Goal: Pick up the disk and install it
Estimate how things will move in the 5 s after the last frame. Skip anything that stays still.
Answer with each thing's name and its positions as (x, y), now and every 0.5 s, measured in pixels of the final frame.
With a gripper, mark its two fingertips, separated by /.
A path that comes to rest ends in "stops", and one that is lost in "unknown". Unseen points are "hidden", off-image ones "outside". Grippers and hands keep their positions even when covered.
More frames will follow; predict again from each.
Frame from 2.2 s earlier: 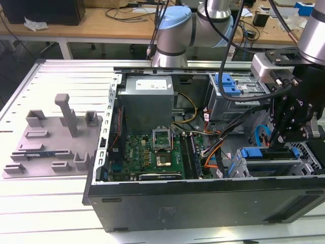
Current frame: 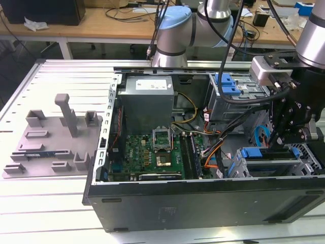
gripper: (276, 139)/(277, 142) (276, 139)/(278, 141) (277, 139)/(278, 141) (276, 139)/(277, 142) (276, 140)/(277, 143) (275, 141)/(277, 143) (275, 141)/(276, 143) (274, 139)/(277, 145) (276, 133)/(281, 143) (281, 125)/(287, 135) (286, 119)/(289, 123)

